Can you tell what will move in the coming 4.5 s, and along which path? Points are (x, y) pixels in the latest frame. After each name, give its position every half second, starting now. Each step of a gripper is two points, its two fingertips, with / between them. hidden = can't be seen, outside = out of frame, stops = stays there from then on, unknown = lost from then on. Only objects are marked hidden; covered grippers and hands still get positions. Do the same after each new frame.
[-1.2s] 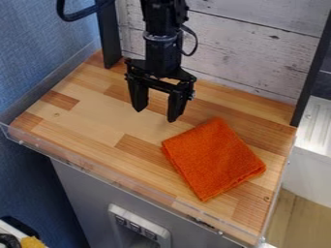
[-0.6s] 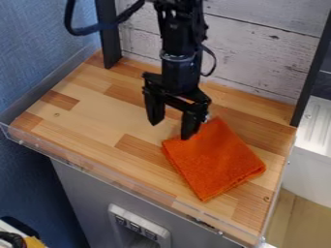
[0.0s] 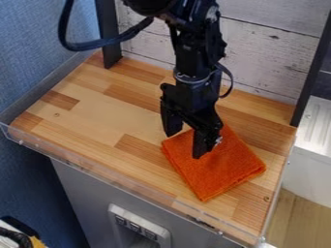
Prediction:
black robot gripper: (171, 136)/(197, 157) (175, 138)/(199, 161) (182, 140)/(202, 160) (193, 144)/(204, 155) (197, 150)/(202, 153) (200, 155)/(204, 158) (205, 160)/(209, 164) (206, 164)/(211, 167) (205, 160)/(211, 164) (198, 145)/(217, 155)

